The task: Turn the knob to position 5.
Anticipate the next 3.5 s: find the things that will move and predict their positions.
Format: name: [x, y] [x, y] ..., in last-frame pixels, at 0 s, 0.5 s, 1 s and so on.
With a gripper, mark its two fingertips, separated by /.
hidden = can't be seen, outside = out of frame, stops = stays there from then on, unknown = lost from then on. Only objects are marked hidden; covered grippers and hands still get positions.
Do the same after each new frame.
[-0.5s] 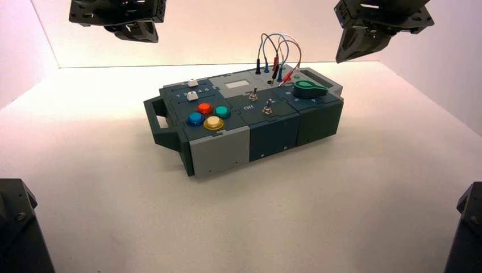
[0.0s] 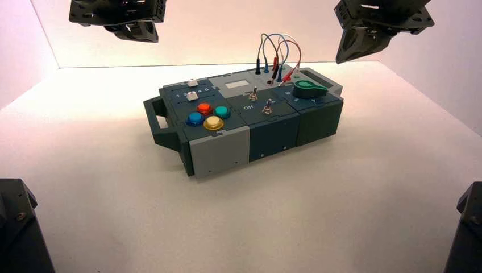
robot's right gripper: [345, 56]/[345, 56] [344, 66]/[344, 66] [333, 79]/[333, 79] [324, 84]/[324, 84] [317, 86]/[317, 86] [311, 87]/[311, 87] [311, 86]/[311, 86] [312, 67]/[312, 67]

